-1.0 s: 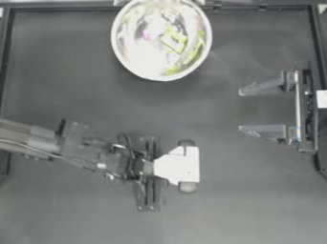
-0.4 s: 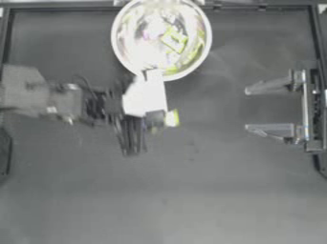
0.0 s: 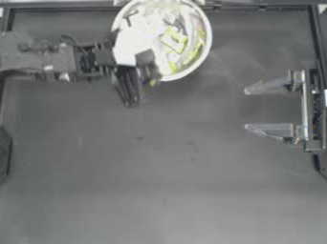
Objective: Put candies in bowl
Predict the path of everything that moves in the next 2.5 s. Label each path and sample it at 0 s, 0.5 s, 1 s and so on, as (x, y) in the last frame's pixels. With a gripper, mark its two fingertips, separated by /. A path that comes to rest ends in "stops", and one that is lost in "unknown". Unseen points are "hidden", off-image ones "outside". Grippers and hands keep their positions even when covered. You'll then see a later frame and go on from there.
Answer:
green and white wrapped candy: (162, 67) (161, 45) (164, 37) (166, 43) (168, 61) (168, 62)
left gripper: (161, 71)/(158, 65) (160, 49)/(157, 43) (161, 42)/(157, 36) (163, 43)/(156, 29) (165, 48)/(149, 21) (159, 61)/(143, 29)
right gripper: (245, 91)/(245, 126) (241, 91)/(240, 126) (239, 92)/(238, 126) stops

